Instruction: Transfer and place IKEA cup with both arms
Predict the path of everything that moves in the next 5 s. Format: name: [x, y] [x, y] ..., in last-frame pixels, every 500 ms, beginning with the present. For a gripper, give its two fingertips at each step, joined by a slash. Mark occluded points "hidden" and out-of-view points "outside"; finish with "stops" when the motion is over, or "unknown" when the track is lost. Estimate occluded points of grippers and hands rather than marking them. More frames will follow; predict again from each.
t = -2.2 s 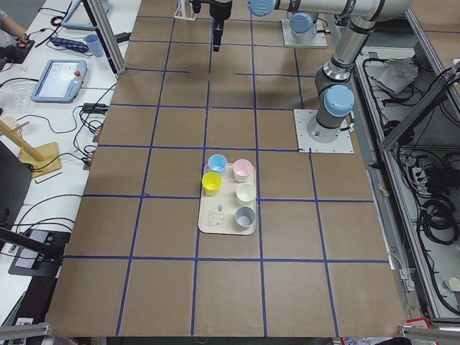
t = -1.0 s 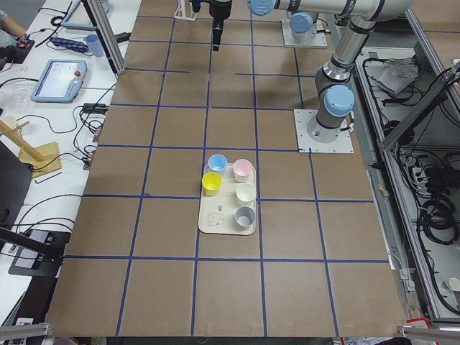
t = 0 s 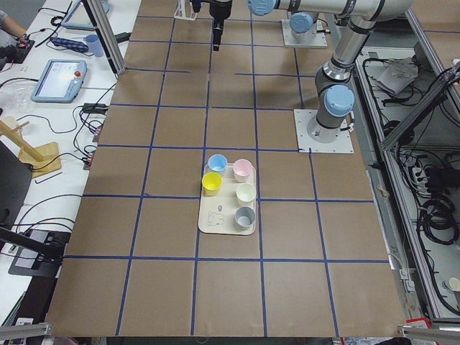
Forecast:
robot's left gripper: [216, 51]/[218, 36] [216, 52]/[218, 37] [216, 52]/[218, 37] [216, 51]/[218, 37] [216, 51]/[217, 37] [216, 52]/[218, 37] [216, 58]/[217, 41] [219, 65]/[221, 44] [218, 54]/[218, 31] [219, 26]/[219, 3] [219, 10]/outside

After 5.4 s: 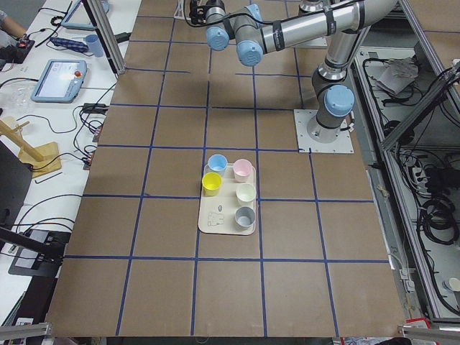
light blue cup: hidden hidden hidden hidden hidden hidden hidden [208, 17] [213, 45] [215, 77] [212, 118]
robot's left gripper: [211, 0]/outside outside outside outside outside outside outside [208, 9]/[208, 8] [214, 37]/[214, 36] [217, 70]/[217, 70] [209, 116]/[209, 115]

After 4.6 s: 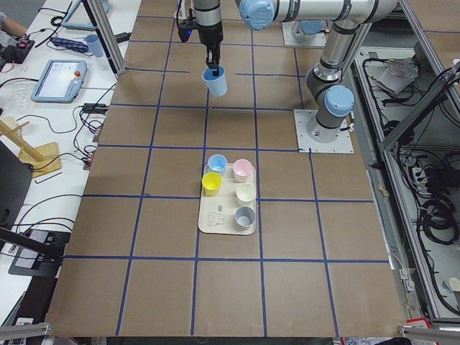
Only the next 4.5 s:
light blue cup: [216, 81] [211, 123] [206, 164] [207, 190] [214, 202] [218, 211] stops
robot's left gripper: [217, 75]/[217, 74] [208, 122]/[208, 121] [208, 166]/[208, 166] [209, 192]/[209, 191] [213, 201]/[214, 200] [215, 206]/[219, 195] [213, 193]/[222, 173] [209, 130]/[217, 111] [214, 74]/[220, 59] [220, 50]/[223, 38]

